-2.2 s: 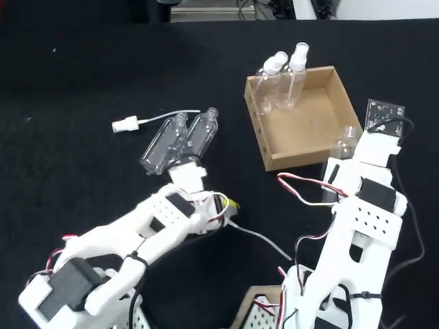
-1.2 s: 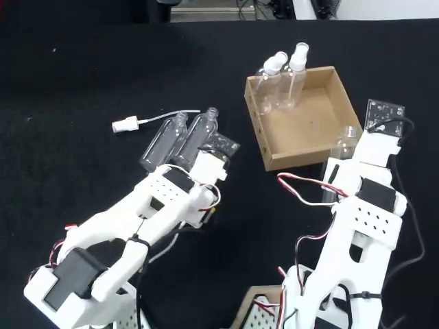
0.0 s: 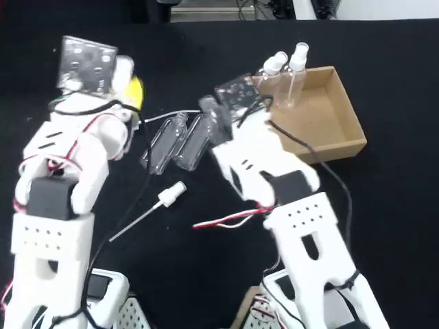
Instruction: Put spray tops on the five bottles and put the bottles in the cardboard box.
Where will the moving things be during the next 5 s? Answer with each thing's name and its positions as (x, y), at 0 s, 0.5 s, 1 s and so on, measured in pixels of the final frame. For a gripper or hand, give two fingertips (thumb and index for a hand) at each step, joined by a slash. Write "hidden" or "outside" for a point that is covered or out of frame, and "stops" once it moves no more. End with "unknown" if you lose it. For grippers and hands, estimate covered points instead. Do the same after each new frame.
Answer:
white spray top: (124, 80) (123, 44) (151, 28) (178, 31) (193, 38) (187, 66) (186, 84) (192, 104) (195, 113) (209, 110) (259, 90)
clear plastic bottle: (219, 125) (199, 128) (202, 129) (202, 129) (202, 129) (204, 131) (206, 136) (206, 136) (207, 137) (219, 135) (264, 120)
left gripper: (114, 74)/(138, 77) (107, 21)/(135, 22) (133, 0)/(163, 0) (165, 5)/(194, 6) (185, 19)/(211, 23) (177, 51)/(203, 54) (174, 69)/(201, 71) (177, 73)/(205, 77) (170, 74)/(199, 77) (145, 75)/(173, 76) (88, 97)/(114, 93)
right gripper: (207, 129)/(230, 118) (183, 134)/(209, 118) (185, 134)/(213, 117) (185, 134)/(213, 117) (185, 134)/(213, 117) (186, 136)/(214, 119) (187, 139)/(217, 121) (187, 139)/(217, 121) (187, 140)/(217, 122) (199, 137)/(229, 121) (282, 117)/(309, 115)

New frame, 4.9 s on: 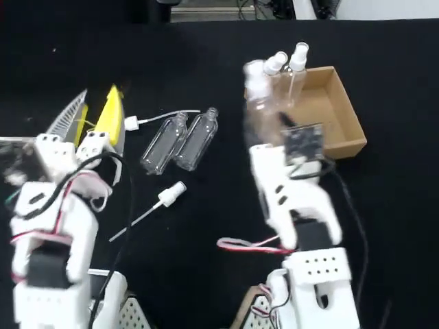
left gripper: (87, 89)/(114, 85) (93, 130)/(114, 125) (101, 145)/(121, 139) stops
right gripper: (247, 118)/(276, 112) (421, 114)/(438, 126) outside outside outside outside outside outside outside outside outside

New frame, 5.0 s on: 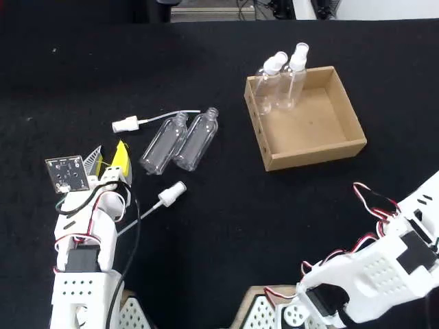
white spray top: hidden hidden hidden hidden hidden hidden hidden (367, 55) (347, 61) (317, 71) (291, 79)
clear plastic bottle: hidden hidden hidden hidden hidden hidden hidden (353, 77) (334, 84) (307, 94) (284, 102)
right gripper: outside outside outside outside outside outside outside (340, 66)/(366, 72) (322, 74)/(348, 78) (294, 85)/(321, 88) (269, 95)/(297, 95)

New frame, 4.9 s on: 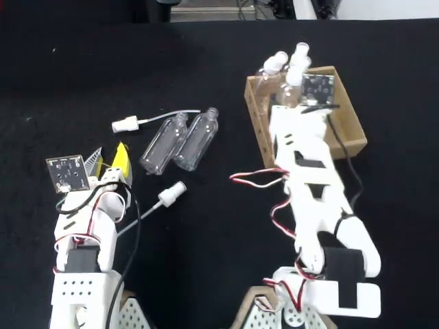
white spray top: (295, 78) (280, 82) (302, 76) (336, 69) (335, 65) (334, 66) (337, 64) (338, 65) (336, 67) (332, 67) (331, 64)
clear plastic bottle: (287, 101) (274, 104) (295, 99) (325, 92) (324, 87) (323, 87) (325, 86) (326, 85) (325, 86) (322, 86) (320, 84)
right gripper: (273, 94)/(300, 95) (260, 99)/(287, 98) (280, 90)/(308, 92) (311, 81)/(339, 86) (312, 77)/(338, 82) (312, 77)/(338, 82) (315, 73)/(341, 79) (316, 72)/(342, 78) (316, 73)/(341, 79) (311, 73)/(337, 79) (309, 71)/(335, 76)
human hand: outside outside outside outside outside outside (385, 327)/(379, 314) (387, 321)/(383, 305) (384, 315)/(383, 298) (384, 321)/(370, 302) (388, 319)/(374, 299)

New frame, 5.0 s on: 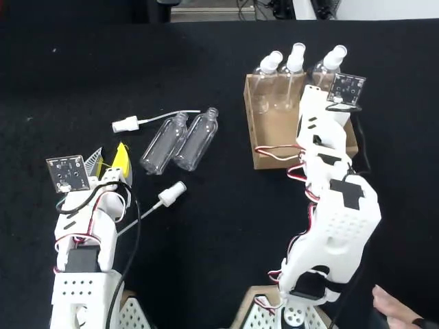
white spray top: (331, 64) (329, 66) (328, 69) (327, 69) (327, 69) (329, 69) (331, 71) (334, 76) stops
clear plastic bottle: (320, 84) (319, 85) (318, 87) (318, 88) (317, 88) (318, 88) (319, 90) (322, 96) stops
right gripper: (309, 71)/(335, 76) (308, 73)/(334, 78) (307, 75)/(333, 80) (306, 76)/(333, 81) (304, 77)/(333, 82) (303, 77)/(334, 83) (305, 79)/(338, 85) (308, 84)/(340, 90) (311, 81)/(343, 88) (313, 81)/(344, 88) (313, 92)/(344, 99)
human hand: (388, 319)/(374, 299) (385, 319)/(372, 300) (383, 319)/(370, 301) (382, 326)/(365, 308) (371, 327)/(357, 312) (359, 324)/(354, 310) (364, 327)/(360, 315) (368, 328)/(361, 319) outside outside outside

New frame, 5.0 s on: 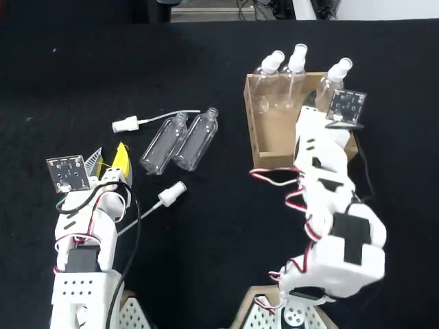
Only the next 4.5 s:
white spray top: (335, 77) (335, 77) (335, 77) (334, 72) (331, 67) (332, 65) (331, 65) (331, 65) (333, 67) (335, 69)
clear plastic bottle: (324, 97) (324, 97) (324, 97) (324, 93) (322, 88) (321, 87) (321, 87) (321, 87) (322, 89) (325, 91)
right gripper: (312, 91)/(344, 98) (332, 109)/(355, 114) (334, 113)/(352, 117) (330, 109)/(344, 112) (330, 104)/(343, 107) (333, 105)/(346, 109) (350, 109)/(364, 113) (365, 129)/(376, 135) (355, 136)/(367, 142) (362, 134)/(375, 140)

